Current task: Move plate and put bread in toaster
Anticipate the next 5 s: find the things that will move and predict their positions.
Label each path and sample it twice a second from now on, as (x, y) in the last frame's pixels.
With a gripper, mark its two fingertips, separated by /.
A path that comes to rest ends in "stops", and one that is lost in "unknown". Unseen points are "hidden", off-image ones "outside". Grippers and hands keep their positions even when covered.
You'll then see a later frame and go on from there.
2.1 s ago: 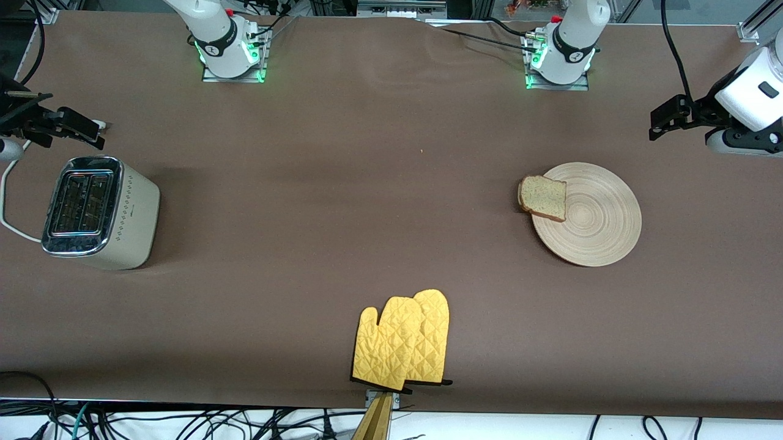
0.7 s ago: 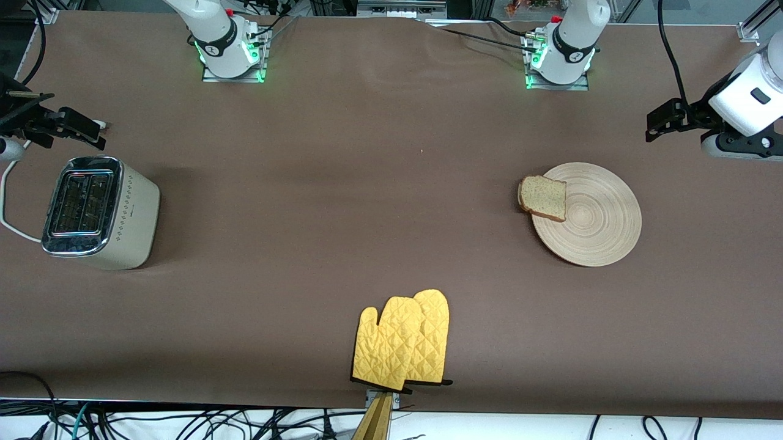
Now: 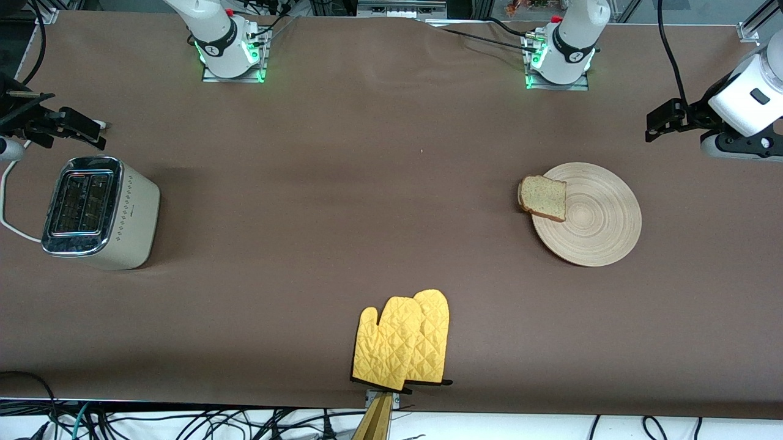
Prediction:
robot's left gripper: (648, 137)/(699, 141) (649, 137)/(699, 141) (649, 137)/(700, 141) (659, 155)/(706, 157) (681, 190)/(716, 192) (673, 206)/(694, 208) (647, 213)/(659, 216) (633, 213)/(641, 217) (619, 214)/(625, 219) (616, 214)/(620, 218) (615, 215)/(616, 217)

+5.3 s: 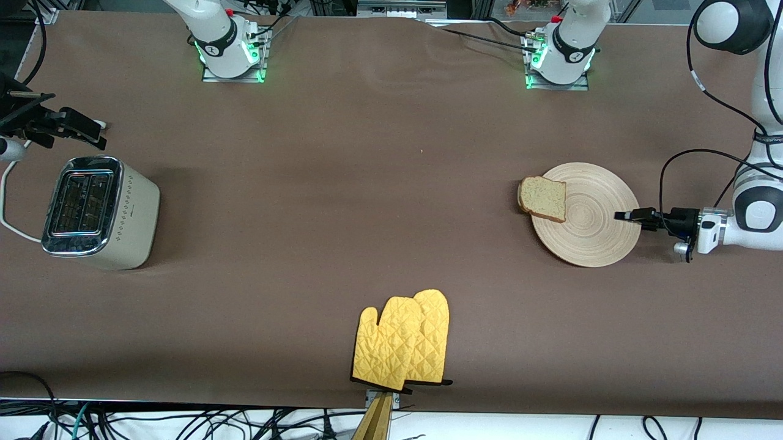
round wooden plate: (585, 215) (575, 221) (567, 225) (517, 224) (461, 225) (387, 235) (350, 223) stops
slice of bread: (543, 198) (530, 206) (519, 211) (472, 206) (416, 205) (342, 223) (308, 215) stops
robot's left gripper: (615, 215)/(616, 217) (609, 220)/(609, 221) (601, 222)/(601, 223) (569, 228)/(569, 229) (499, 227)/(499, 228) (426, 232)/(427, 233) (386, 217)/(388, 218) (384, 215)/(385, 216) (396, 223)/(405, 226) (463, 229)/(477, 236) (555, 198)/(582, 216)
robot's right gripper: (54, 144)/(101, 145) (54, 144)/(101, 145) (51, 143)/(98, 145) (51, 144)/(98, 145) (46, 145)/(92, 148) (46, 145)/(92, 148) (67, 156)/(111, 158) (135, 175)/(174, 172) (226, 204)/(254, 202) (272, 207)/(294, 205) (282, 207)/(298, 204)

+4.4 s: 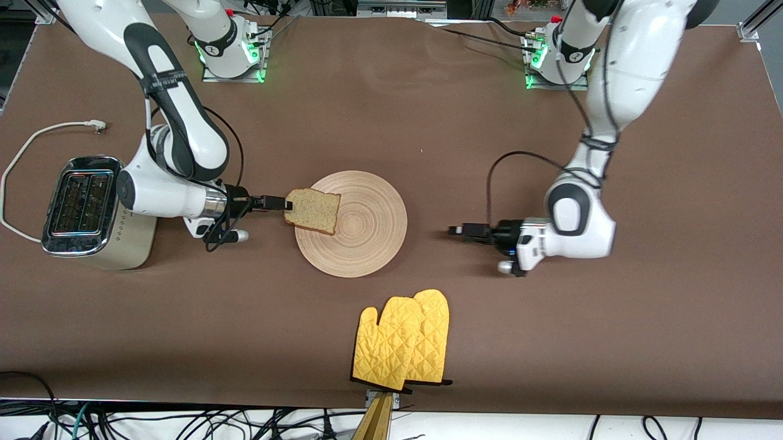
slice of bread: (313, 210) (312, 210) (288, 205) (264, 200) (176, 186) (86, 177) (65, 184) (69, 196) (78, 204) (92, 207) (92, 207)
robot's left gripper: (452, 230)/(465, 236) (548, 200)/(573, 217) (604, 188)/(640, 208) (653, 168)/(701, 175) (653, 164)/(701, 165) (642, 157)/(687, 156) (637, 162)/(685, 164) (639, 168)/(688, 169) stops
robot's right gripper: (269, 207)/(292, 205) (280, 207)/(298, 204) (289, 208)/(292, 208) (258, 200)/(260, 200) (155, 175)/(157, 175) (44, 164)/(48, 164) (44, 178)/(47, 178) (42, 188)/(45, 189) (37, 197)/(56, 197) (49, 188)/(92, 186) (30, 163)/(80, 155)

